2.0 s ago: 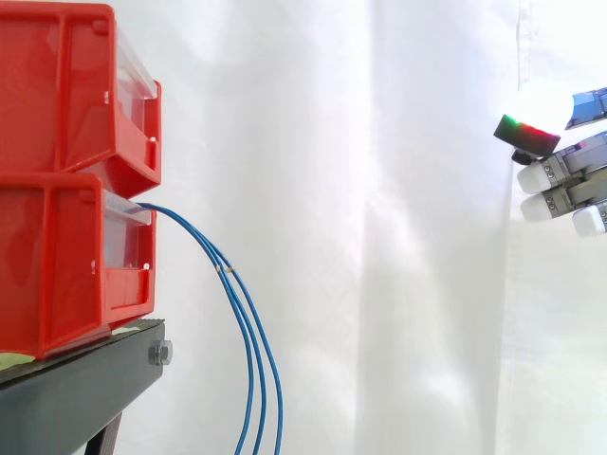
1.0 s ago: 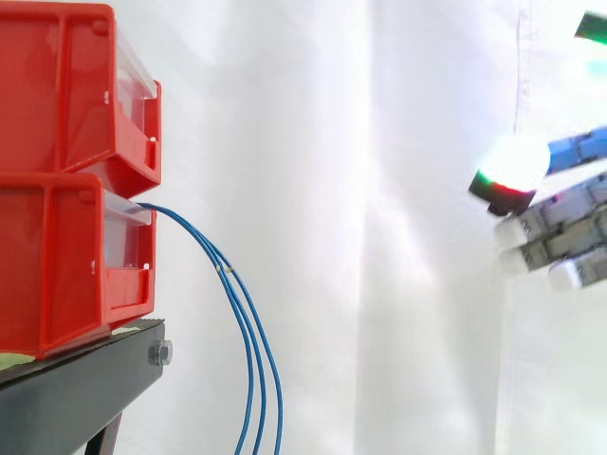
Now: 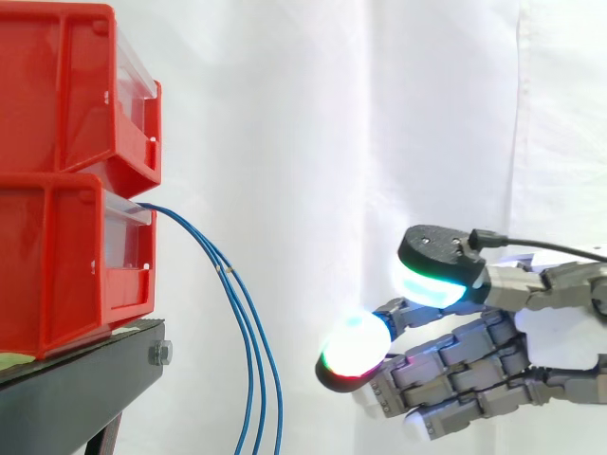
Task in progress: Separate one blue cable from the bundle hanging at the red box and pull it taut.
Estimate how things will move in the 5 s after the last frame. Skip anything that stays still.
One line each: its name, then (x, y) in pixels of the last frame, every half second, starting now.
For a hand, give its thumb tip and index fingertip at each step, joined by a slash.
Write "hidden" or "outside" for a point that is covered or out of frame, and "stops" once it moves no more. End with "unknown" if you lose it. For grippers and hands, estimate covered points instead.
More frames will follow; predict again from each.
blue cable with yellow tag: (247, 296) (247, 296) (246, 296) (246, 297) (246, 297) (249, 297) (250, 296) (250, 296) (252, 296) (278, 291) (304, 285)
blue cable: (232, 301) (232, 301) (233, 301) (233, 301) (238, 301) (246, 300) (251, 300) (252, 300) (245, 300) (272, 292) (298, 284)
blue cable: (236, 299) (236, 299) (236, 299) (236, 299) (240, 299) (247, 299) (250, 298) (251, 298) (247, 298) (273, 290) (300, 283)
five-fingered robot hand: (399, 274)/(332, 358) (323, 324)/(258, 409) (295, 309)/(218, 410) (279, 278)/(185, 399) (268, 252)/(174, 375) (263, 232)/(169, 356) (254, 233)/(178, 348) (246, 231)/(179, 342) (259, 265)/(198, 374) (264, 244)/(216, 344) (268, 223)/(233, 314)

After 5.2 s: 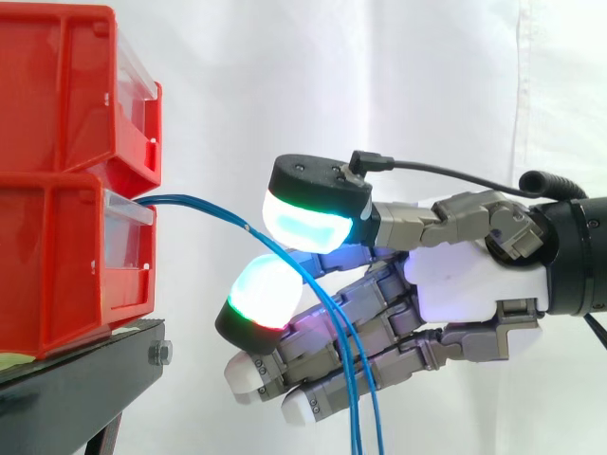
blue cable with yellow tag: (314, 283) (341, 267) (358, 258) (369, 252) (379, 246) (389, 239) (395, 239) (395, 238) (389, 236) (385, 235) (383, 242)
blue cable: (309, 281) (331, 267) (342, 262) (356, 255) (368, 249) (379, 244) (385, 242) (387, 242) (374, 245) (357, 248) (356, 256)
blue cable: (310, 280) (333, 261) (344, 252) (353, 244) (358, 235) (362, 225) (364, 216) (364, 212) (360, 217) (357, 224) (355, 229)
five-fingered robot hand: (270, 214)/(240, 302) (284, 215)/(252, 277) (289, 199)/(254, 263) (290, 173)/(262, 252) (301, 181)/(269, 241) (312, 188)/(277, 230) (299, 168)/(277, 223) (294, 161)/(276, 220) (301, 174)/(276, 221) (311, 188)/(276, 225) (313, 183)/(283, 237)

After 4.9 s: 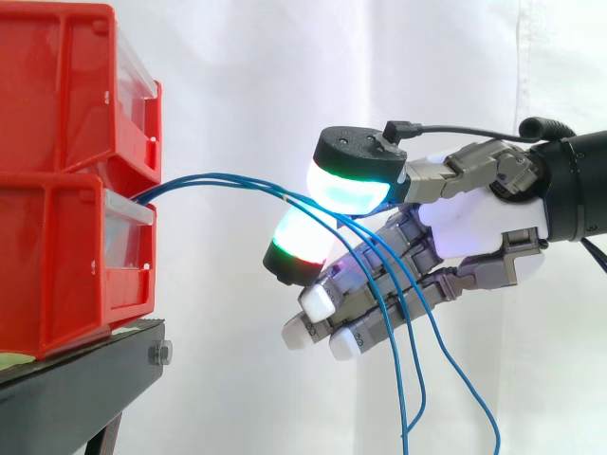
blue cable with yellow tag: (381, 242) (389, 243) (394, 241) (397, 238) (400, 234) (396, 234) (394, 235) (392, 235) (401, 233) (413, 230) (423, 229)
blue cable: (356, 256) (357, 256) (330, 264) (284, 276) (238, 289) (233, 294) (232, 296) stops
blue cable: (355, 229) (357, 229) (362, 227) (369, 222) (376, 217) (370, 220) (318, 247) (255, 281) (245, 288) (248, 289) (250, 289)
five-fingered robot hand: (313, 183)/(282, 236) (312, 184)/(288, 239) (314, 181)/(292, 237) (317, 176)/(295, 231) (320, 172)/(298, 226) (320, 173)/(298, 228) (324, 169)/(300, 231) (327, 164)/(303, 235) (328, 165)/(306, 232) (327, 167)/(310, 227) (327, 169)/(313, 224)

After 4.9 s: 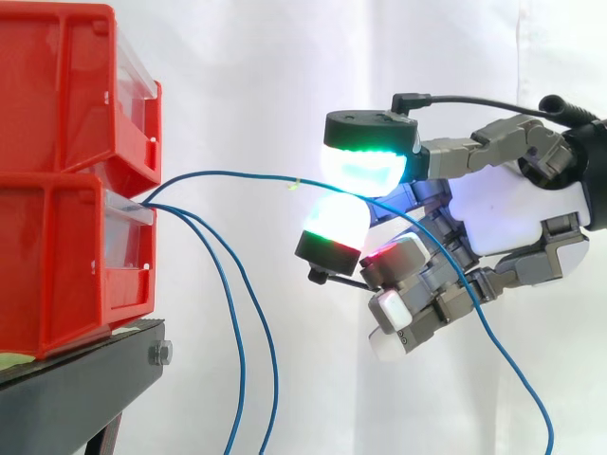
blue cable with yellow tag: (423, 228) (421, 230) (438, 227) (453, 224) (455, 221) (454, 220) (455, 219) (454, 200) (453, 191) stops
five-fingered robot hand: (326, 169)/(313, 223) (328, 172)/(315, 229) (330, 172)/(316, 231) (331, 166)/(316, 234) (330, 168)/(316, 236) (330, 165)/(316, 235) (332, 168)/(317, 233) (334, 167)/(315, 232) (335, 163)/(315, 232) (334, 164)/(317, 237) (333, 166)/(319, 242)

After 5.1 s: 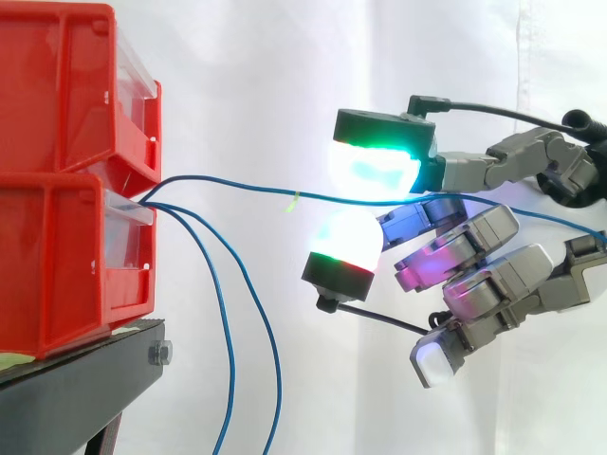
blue cable with yellow tag: (453, 195) (453, 196) (453, 197) (443, 231) (440, 238) (441, 239) (445, 211) (444, 188) (440, 194) (423, 221) (418, 197)
five-fingered robot hand: (333, 166)/(320, 244) (340, 163)/(319, 245) (341, 164)/(317, 246) (346, 188)/(317, 247) (342, 163)/(320, 251) (340, 175)/(323, 255) (345, 154)/(329, 223) (350, 123)/(335, 200) (349, 147)/(335, 206) (351, 173)/(334, 233) (335, 130)/(314, 189)

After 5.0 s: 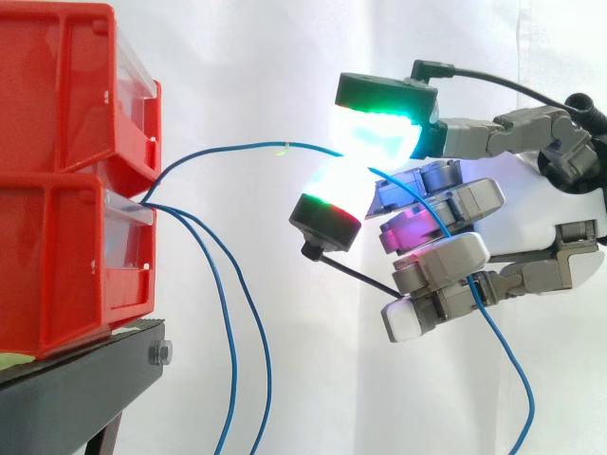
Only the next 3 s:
blue cable with yellow tag: (418, 197) (418, 193) (432, 191) stops
five-fingered robot hand: (335, 130)/(314, 189) (335, 124)/(313, 185) (335, 105)/(314, 183) (332, 119)/(316, 184) stops

